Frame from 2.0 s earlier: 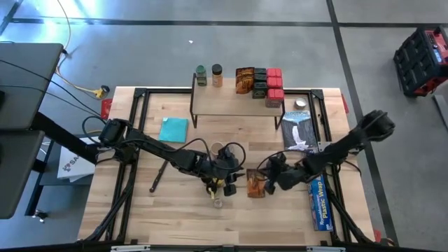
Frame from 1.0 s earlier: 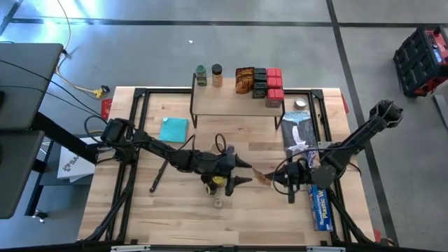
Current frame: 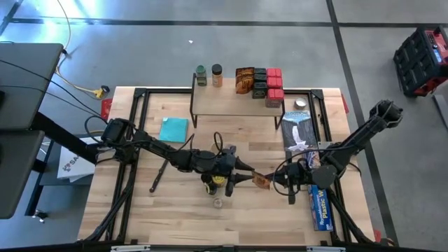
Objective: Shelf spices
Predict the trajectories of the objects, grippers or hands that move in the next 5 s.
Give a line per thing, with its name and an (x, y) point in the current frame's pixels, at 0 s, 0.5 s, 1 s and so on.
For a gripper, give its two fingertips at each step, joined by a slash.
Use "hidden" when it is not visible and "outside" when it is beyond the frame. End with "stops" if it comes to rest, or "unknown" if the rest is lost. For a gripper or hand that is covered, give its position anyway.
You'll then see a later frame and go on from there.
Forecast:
brown seasoning packet: (261, 181) (260, 182) (259, 183) (254, 163) (248, 138) (243, 117) (243, 108) (244, 100) stops
robot's left gripper: (254, 170)/(254, 177) (255, 172)/(254, 179) (255, 174)/(255, 178) (255, 176)/(255, 176) (243, 154)/(243, 154) (240, 104)/(240, 104) (242, 97)/(242, 97) (240, 90)/(241, 92) (241, 90)/(242, 94) (244, 93)/(244, 94) (245, 94)/(245, 94)
robot's right gripper: (265, 177)/(265, 177) (265, 178)/(265, 178) (263, 176)/(263, 176) (263, 176)/(263, 176) (267, 173)/(267, 166) (261, 157)/(262, 149) (255, 159)/(257, 152) (255, 159)/(257, 152) (254, 152)/(256, 145) (252, 135)/(254, 128) (255, 107)/(257, 99)

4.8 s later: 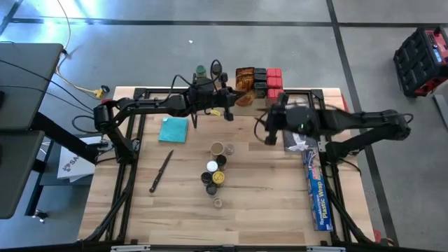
robot's left gripper: (245, 92)/(245, 92) (244, 93)/(244, 93) (243, 94)/(243, 94) (243, 94)/(243, 94) (243, 94)/(243, 94) (237, 86)/(238, 92) (235, 88)/(237, 96) (234, 94)/(236, 103) stops
robot's right gripper: (254, 117)/(256, 110) (250, 102)/(250, 96) (247, 98)/(247, 93) (248, 94)/(248, 88) (246, 93)/(246, 91) (248, 87)/(248, 87) (248, 87)/(248, 87) (248, 88)/(248, 88) (248, 87)/(247, 84) (248, 84)/(248, 80) (253, 82)/(253, 78)

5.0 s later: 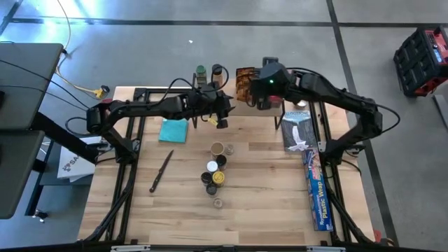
tan spice canister: (217, 150) (217, 150) (217, 150) (217, 150) (217, 150) (215, 149) (209, 149) (206, 150) stops
robot's left gripper: (233, 98)/(235, 106) (223, 100)/(225, 108) (211, 126)/(213, 135) (198, 150)/(201, 159) (208, 142)/(213, 150) (215, 143)/(217, 149) (198, 142)/(200, 147) (203, 142)/(206, 151) (207, 140)/(211, 154) stops
robot's right gripper: (253, 82)/(253, 78) (256, 108)/(256, 105) (239, 152)/(239, 149) (227, 173)/(227, 169) (228, 164)/(229, 157) (231, 164)/(232, 157) (233, 167)/(234, 160) stops

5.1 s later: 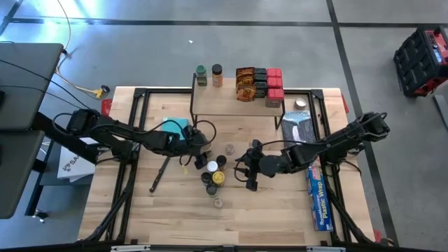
tan spice canister: (205, 150) (205, 146) (206, 143) (201, 113) (199, 96) (199, 91) (199, 88) stops
robot's left gripper: (205, 139)/(211, 152) (205, 142)/(210, 153) (204, 137)/(209, 149) (201, 99)/(207, 111) (194, 83)/(202, 92) (193, 78)/(201, 88) (196, 80)/(204, 90) (195, 76)/(203, 87) (195, 77)/(204, 89) (192, 72)/(201, 84) (190, 80)/(198, 94)

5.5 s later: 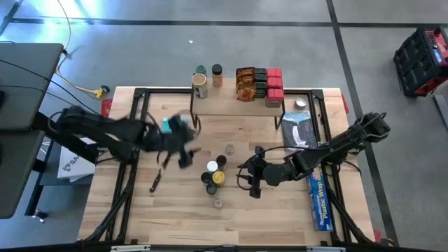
black-capped purple-label spice bottle: (206, 179) (206, 179) (206, 179) (206, 178) (203, 177) (202, 152) (200, 116) (197, 99) stops
robot's left gripper: (197, 132)/(202, 148) (200, 164)/(205, 179) (206, 170)/(212, 184) (204, 168)/(210, 181) (205, 171)/(209, 180) (201, 149)/(205, 158) (201, 102)/(206, 110) (195, 90)/(201, 98) stops

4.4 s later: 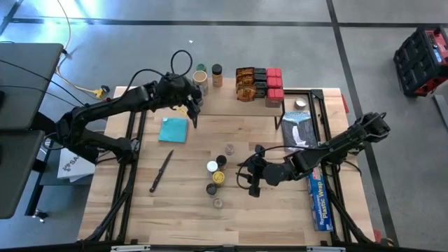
robot's left gripper: (195, 90)/(201, 98) (195, 89)/(201, 99) (192, 87)/(199, 96) (186, 90)/(192, 100) (190, 131)/(194, 141) (209, 159)/(213, 168) (206, 157)/(209, 167) (209, 158)/(212, 167) (212, 166)/(212, 167) (208, 161)/(208, 161) (210, 166)/(210, 166)

